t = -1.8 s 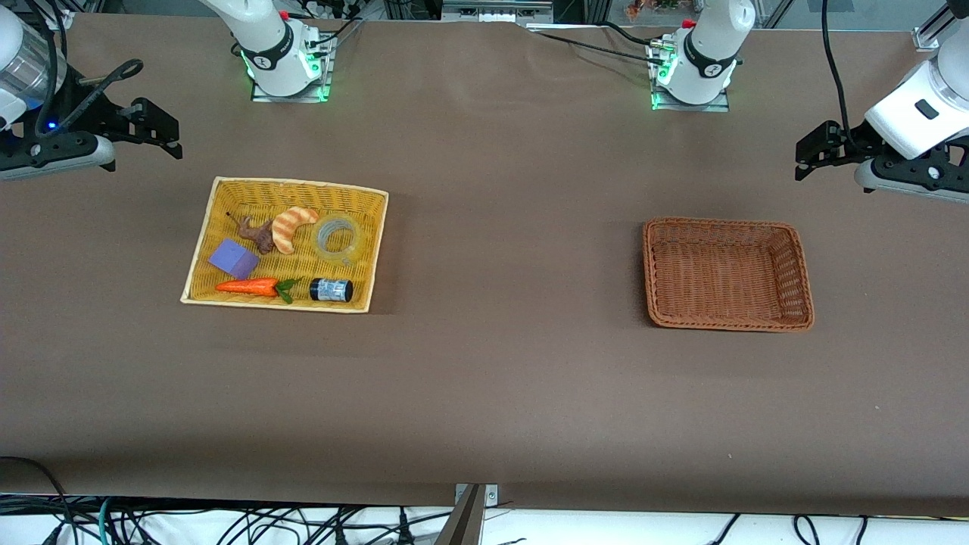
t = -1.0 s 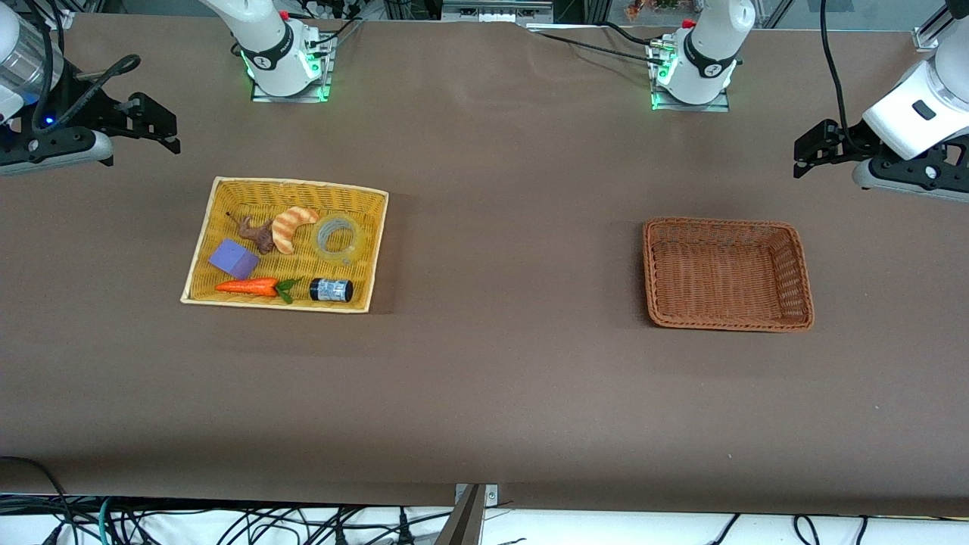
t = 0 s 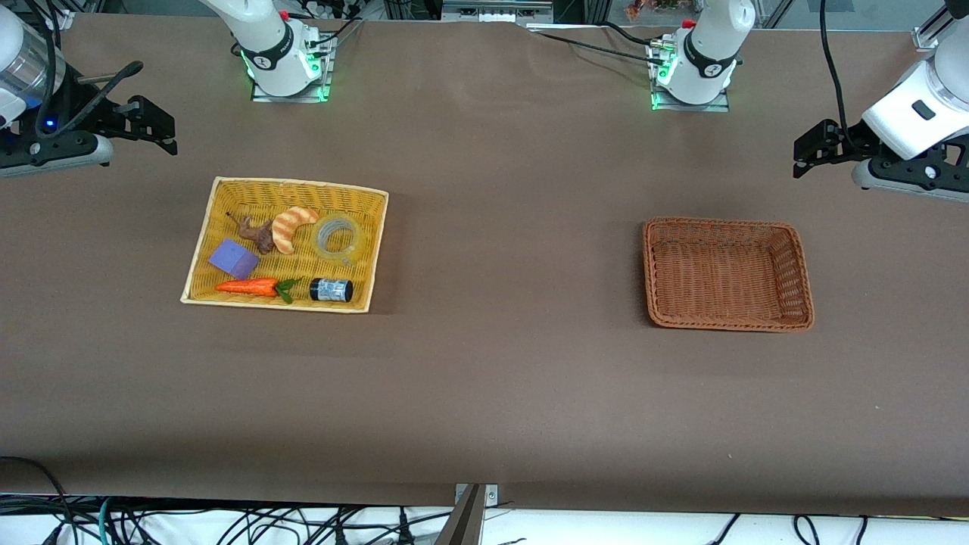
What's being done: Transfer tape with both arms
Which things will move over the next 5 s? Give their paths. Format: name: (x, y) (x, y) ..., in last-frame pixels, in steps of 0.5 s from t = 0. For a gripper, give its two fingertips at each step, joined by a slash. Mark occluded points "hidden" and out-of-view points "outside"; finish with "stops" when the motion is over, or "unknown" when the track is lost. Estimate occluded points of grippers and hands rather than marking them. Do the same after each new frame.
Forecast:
yellow tape roll: (338, 238) (338, 238) (338, 238) (338, 238) (338, 238) (338, 238) (338, 238) (338, 238) (338, 238) (339, 244) (396, 235)
robot's right gripper: (111, 161)/(173, 151) (111, 163)/(173, 152) (112, 163)/(174, 152) (159, 191)/(215, 180) (238, 231)/(286, 222) (268, 243)/(310, 234) (287, 244)/(326, 237) (297, 242)/(333, 236) (313, 242)/(322, 240) (308, 248)/(317, 246) (328, 239)/(338, 236)

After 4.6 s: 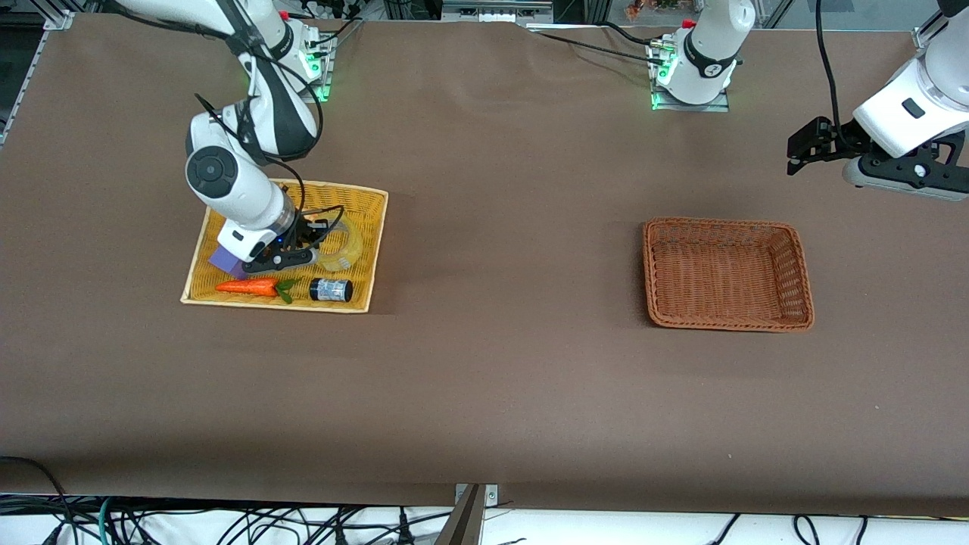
yellow tape roll: (339, 245) (410, 232) (481, 218) (523, 214) (530, 219) (528, 223) (528, 223) (528, 223) (528, 223) (528, 223) hidden
robot's left gripper: (792, 168)/(856, 180) (787, 168)/(851, 179) (789, 166)/(852, 176) (793, 166)/(856, 175) (790, 170)/(853, 179) (781, 182)/(841, 191) (683, 206)/(733, 217) (563, 211)/(605, 216) (535, 212)/(573, 215) (544, 223)/(563, 225) (605, 218)/(616, 219)
robot's right gripper: (306, 247)/(316, 245) (341, 236)/(352, 234) (452, 218)/(462, 217) (501, 211)/(510, 211) (499, 213)/(520, 214) (470, 223)/(512, 227) (317, 223)/(369, 219) (193, 208)/(247, 194) (173, 202)/(228, 186) stops

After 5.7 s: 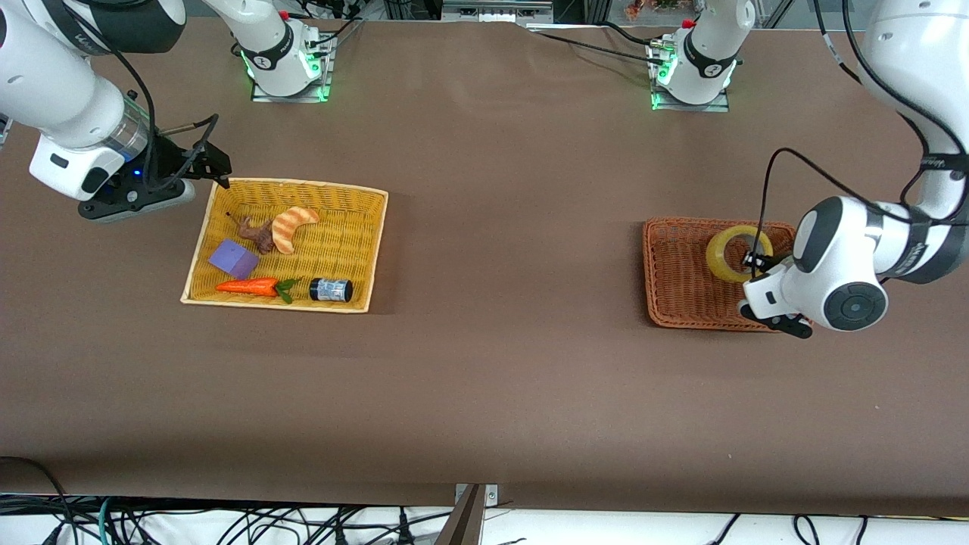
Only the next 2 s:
robot's left gripper: (759, 259)/(769, 263) (742, 267)/(769, 279) (769, 232)/(826, 250) (833, 205)/(900, 218) (820, 193)/(881, 203)

